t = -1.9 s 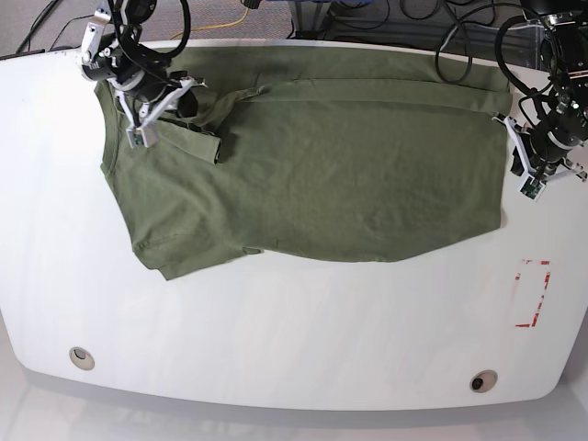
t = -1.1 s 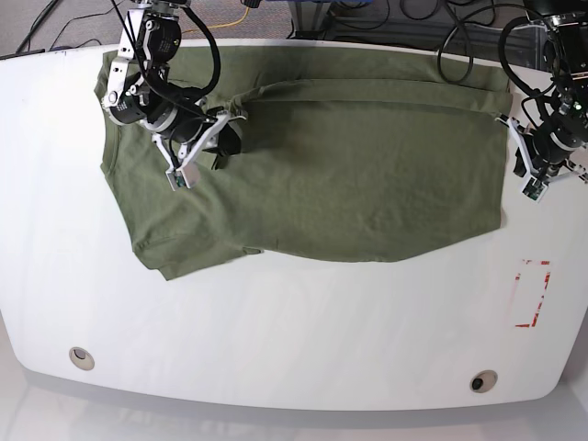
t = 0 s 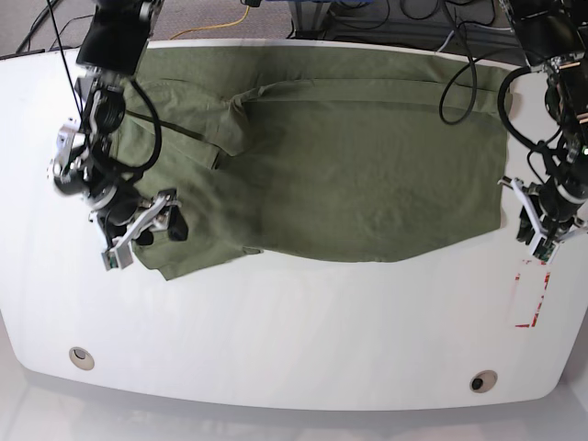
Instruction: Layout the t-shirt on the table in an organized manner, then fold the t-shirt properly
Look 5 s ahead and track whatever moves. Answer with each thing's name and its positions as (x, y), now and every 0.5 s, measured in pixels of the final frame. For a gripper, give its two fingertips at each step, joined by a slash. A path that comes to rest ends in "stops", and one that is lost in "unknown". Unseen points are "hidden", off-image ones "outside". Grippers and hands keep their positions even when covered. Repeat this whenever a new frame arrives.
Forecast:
robot's left gripper: (522, 247)/(516, 243) (525, 262)/(489, 241) (525, 258)/(488, 237) (525, 258)/(488, 238) (525, 258)/(489, 238) (533, 256)/(496, 237) (538, 248)/(503, 237) (514, 242)/(481, 235) (492, 234)/(460, 227) (496, 235)/(464, 229) (506, 236)/(474, 233)
robot's right gripper: (181, 242)/(152, 244) (143, 273)/(118, 268) (126, 278)/(105, 271) (137, 255)/(115, 248) (155, 256)/(134, 249) (148, 252)/(144, 251) stops

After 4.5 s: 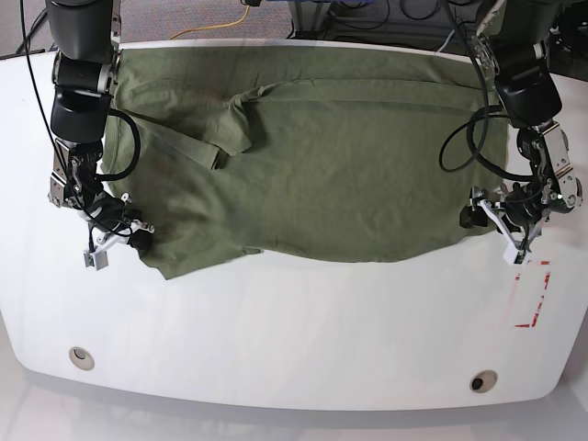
olive green t-shirt: (300, 152) (300, 152) (300, 152) (300, 152) (300, 154) (291, 153) (284, 150) stops
robot's left gripper: (496, 235)/(464, 229) (506, 236)/(474, 233) (498, 234)/(467, 234) (480, 232)/(476, 232) (476, 241)/(474, 241) (435, 240)/(434, 239) (411, 188)/(410, 187) (431, 191)/(411, 170) (429, 225)/(389, 185) (417, 219)/(377, 181) (417, 201)/(379, 166)

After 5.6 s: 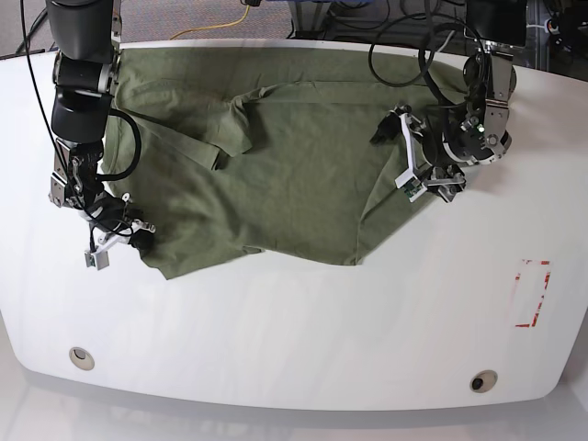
robot's left gripper: (408, 186)/(373, 149) (398, 181)/(364, 141) (401, 185)/(367, 145) (407, 195)/(371, 154) (405, 187)/(370, 147) (403, 183)/(369, 143) (403, 183)/(369, 143) (398, 177)/(374, 149) (396, 171)/(378, 150) (390, 165)/(384, 157) (400, 182)/(395, 177)

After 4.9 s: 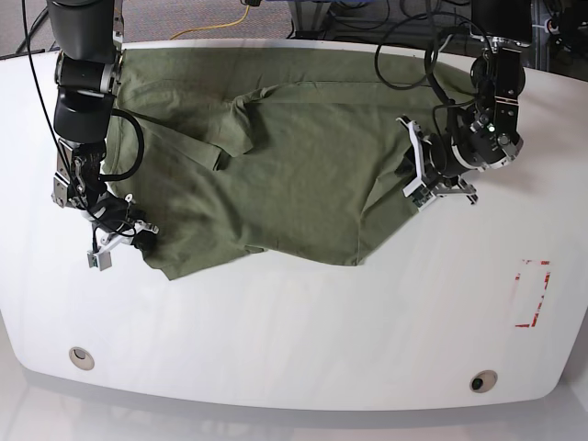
robot's left gripper: (402, 184)/(395, 177) (397, 180)/(397, 180) (409, 195)/(392, 178) (411, 197)/(391, 176) (406, 182)/(387, 162) (406, 183)/(387, 163) (406, 182)/(387, 162) (405, 179)/(386, 159) (405, 179)/(387, 159) (396, 170)/(395, 170) (395, 181)/(394, 180)

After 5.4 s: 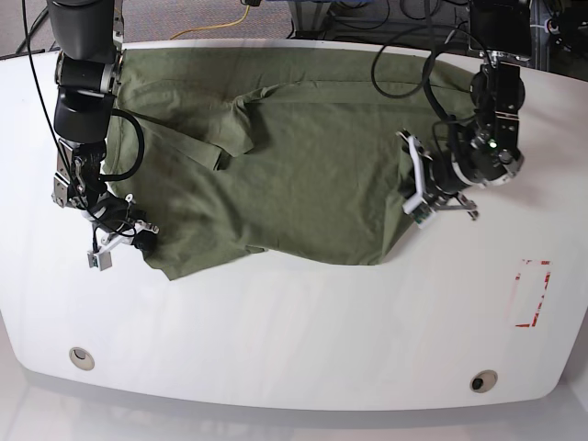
olive green t-shirt: (287, 150) (295, 152) (302, 153) (306, 156) (303, 163) (297, 169) (297, 171) (296, 170) (295, 167) (297, 161) (296, 153)
robot's left gripper: (406, 200)/(405, 199) (457, 224)/(456, 223) (487, 236)/(487, 235) (484, 265)/(483, 264) (447, 264)/(446, 264) (451, 265)/(450, 265) (458, 276)/(457, 275) (455, 276)/(454, 275) (458, 260)/(457, 259) (468, 254)/(467, 254) (464, 241)/(463, 240)
robot's right gripper: (152, 251)/(151, 250) (152, 251)/(151, 250) (152, 251)/(151, 250) (153, 249)/(152, 249) (152, 255)/(151, 255) (136, 270)/(135, 270) (140, 266)/(139, 266) (144, 262)/(143, 262) (128, 254)/(127, 254) (138, 241)/(137, 242) (132, 228)/(131, 228)

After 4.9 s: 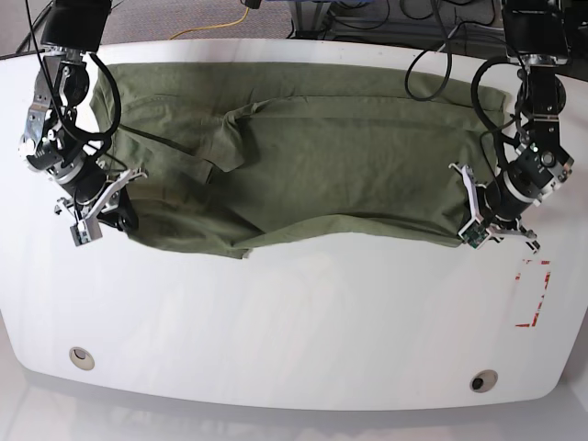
olive green t-shirt: (296, 154) (298, 149) (297, 141) (296, 133) (296, 128) stops
robot's left gripper: (462, 243)/(461, 242) (485, 235)/(484, 234) (490, 213)/(489, 212) (488, 192)/(487, 191) (502, 182)/(501, 181) (508, 180)/(507, 180) (510, 174)/(503, 168) (526, 181)/(499, 161) (547, 226)/(516, 208) (536, 233)/(504, 216) (536, 232)/(504, 216)
robot's right gripper: (133, 232)/(132, 232) (126, 211)/(124, 211) (125, 186)/(123, 186) (120, 176)/(119, 176) (119, 168)/(118, 169) (122, 158)/(121, 158) (130, 147)/(113, 150) (142, 145)/(99, 154) (132, 201)/(90, 206) (147, 218)/(111, 216) (170, 207)/(135, 205)

